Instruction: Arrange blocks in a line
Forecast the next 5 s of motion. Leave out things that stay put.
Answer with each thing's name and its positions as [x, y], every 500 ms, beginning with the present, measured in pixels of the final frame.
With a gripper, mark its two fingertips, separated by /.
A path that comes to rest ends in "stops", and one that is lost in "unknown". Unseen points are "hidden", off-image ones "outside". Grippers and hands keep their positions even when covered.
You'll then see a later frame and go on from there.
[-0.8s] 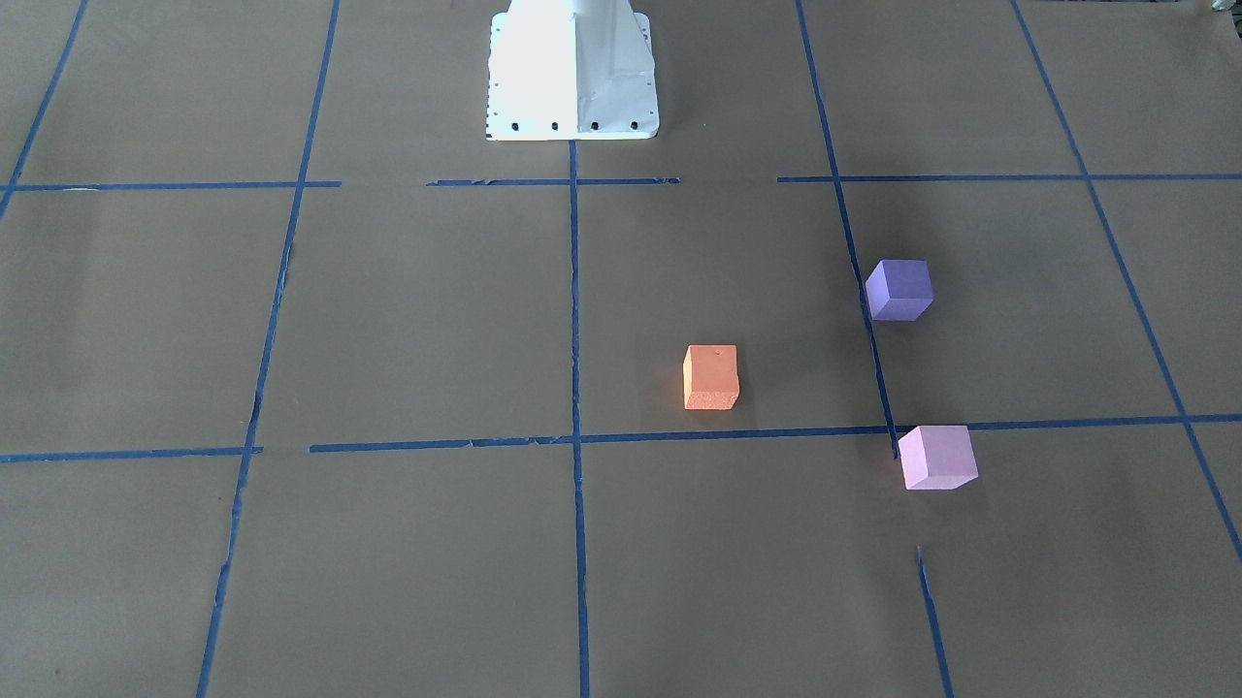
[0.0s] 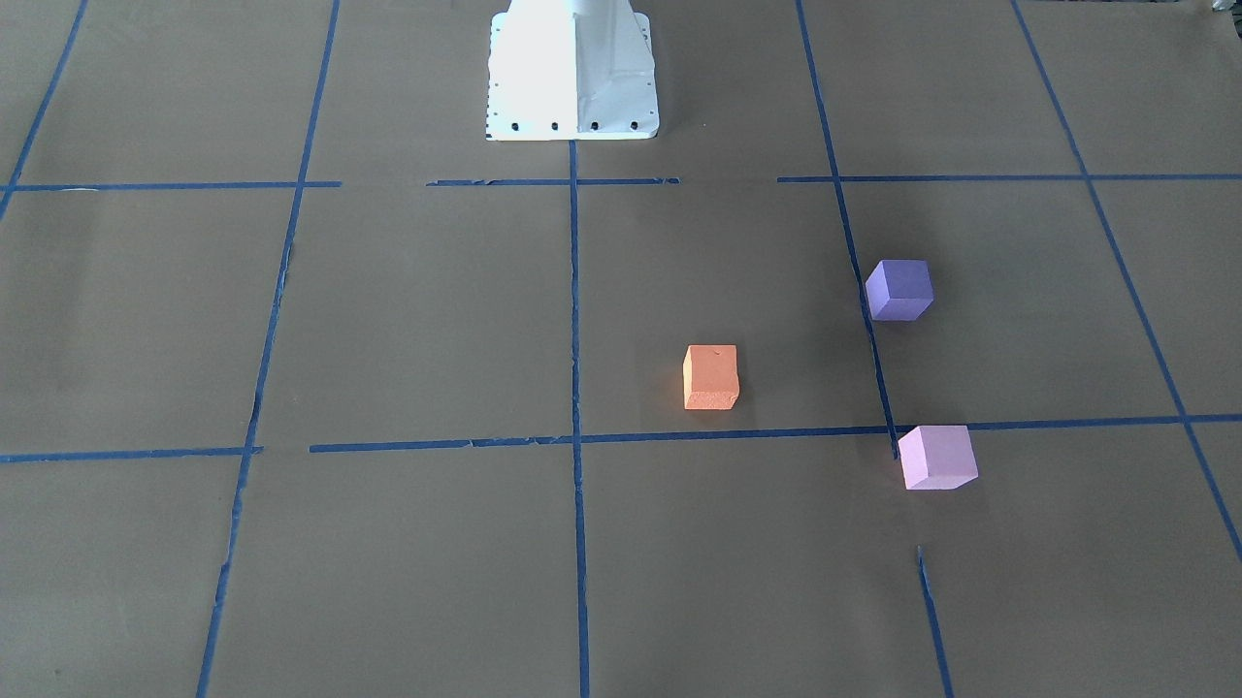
orange block: [710, 376] [710, 376] [710, 376] [710, 376] [710, 376] [710, 376] [712, 378] [726, 379] [773, 385] [827, 385] [883, 383]
robot's left gripper: outside outside/[1223, 302] [1093, 359]/[1012, 340] [860, 358]/[785, 350] [775, 380]/[704, 374] [755, 378]/[687, 373] [754, 379]/[688, 378] [741, 377]/[688, 375] [776, 380]/[738, 380] [899, 389]/[861, 389] [938, 382]/[900, 381]

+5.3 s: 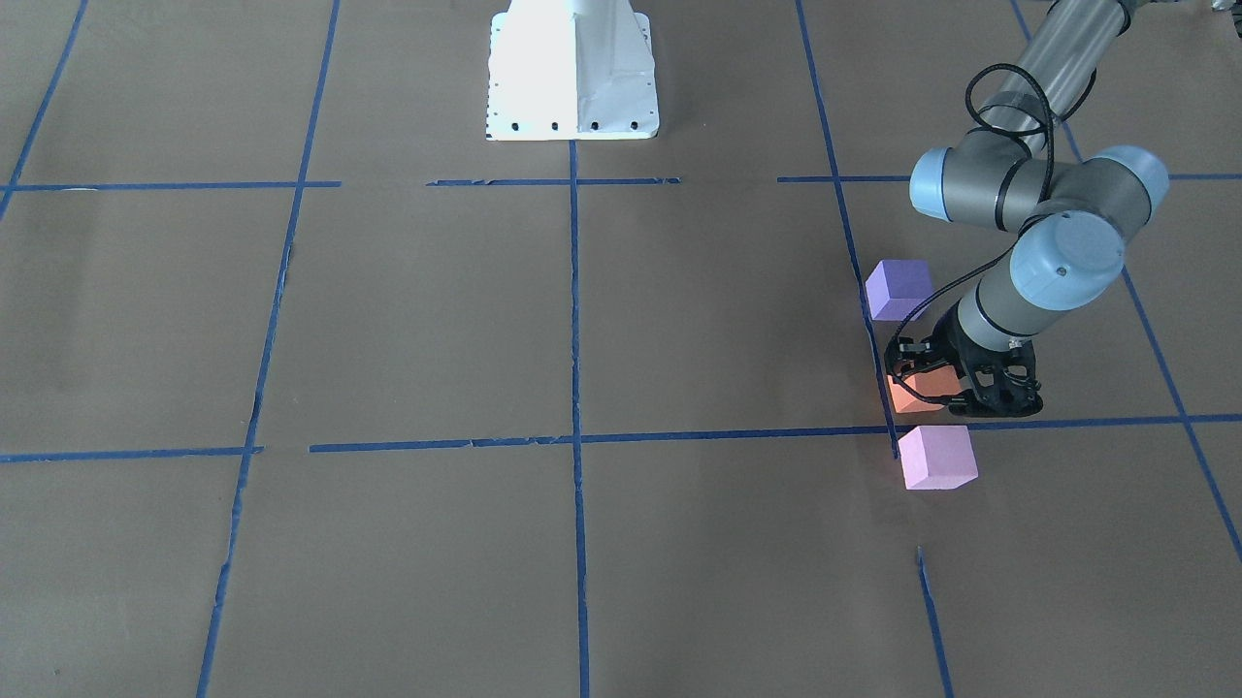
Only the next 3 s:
robot's left gripper: [940, 380]/[896, 379] [986, 375]/[917, 375] [1205, 340]/[1115, 328] outside outside outside outside

